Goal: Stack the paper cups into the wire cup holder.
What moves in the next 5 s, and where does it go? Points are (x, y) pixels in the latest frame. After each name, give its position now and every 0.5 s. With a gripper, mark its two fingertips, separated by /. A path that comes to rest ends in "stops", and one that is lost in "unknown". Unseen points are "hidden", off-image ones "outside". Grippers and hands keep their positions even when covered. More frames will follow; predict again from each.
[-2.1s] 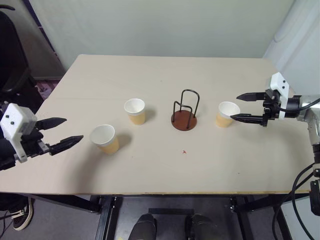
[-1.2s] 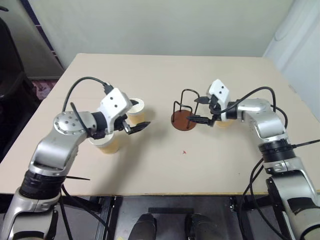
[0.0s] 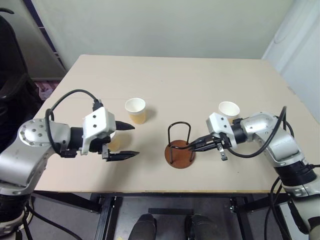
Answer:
yellow and white paper cup: (227, 114) (227, 114) (227, 114) (224, 111) (203, 115) (186, 130) (179, 147) (179, 147) (180, 147) (182, 147) (184, 148)
yellow and white paper cup: (106, 139) (106, 139) (106, 139) (106, 139) (106, 139) (103, 139) (101, 139) (101, 139) (103, 137) (114, 125) (148, 106)
left gripper: (135, 128)/(140, 152) (143, 119)/(150, 144) (153, 112)/(161, 135) (153, 110)/(162, 134) (131, 119)/(137, 144) (110, 123)/(117, 149) (98, 124)/(104, 150) (87, 140)/(87, 164) (101, 138)/(100, 160) (113, 130)/(113, 138) (141, 111)/(146, 117)
right gripper: (186, 146)/(188, 149) (205, 125)/(205, 136) (224, 105)/(222, 123) (221, 110)/(218, 120) (208, 114)/(200, 123) (194, 114)/(192, 132) (186, 108)/(191, 135) (180, 97)/(181, 122) (181, 100)/(183, 126) (190, 111)/(196, 141) (221, 113)/(225, 143)

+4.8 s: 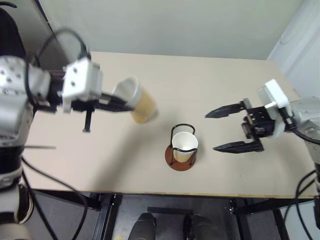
yellow and white paper cup: (134, 98) (168, 118) (184, 130) (185, 140) (185, 144) stops
yellow and white paper cup: (136, 110) hidden hidden (137, 113) (137, 113) (136, 112) (134, 111) (175, 99) (183, 118) (185, 137) (184, 142)
left gripper: (127, 104)/(134, 109) (161, 122)/(165, 128) (177, 132)/(179, 139) (183, 118)/(177, 136) (155, 102)/(151, 124) (136, 107)/(137, 123) (134, 112)/(137, 119) (166, 100)/(173, 113) (175, 120)/(179, 131) (188, 122)/(177, 142) (130, 131)/(126, 152)
right gripper: (205, 116)/(213, 149) (245, 108)/(244, 136) (258, 104)/(255, 133) (253, 101)/(250, 131) (230, 94)/(224, 121) (219, 93)/(211, 118) (221, 93)/(213, 118) (243, 101)/(238, 128) (252, 103)/(246, 131) (252, 101)/(245, 129) (255, 109)/(251, 132)

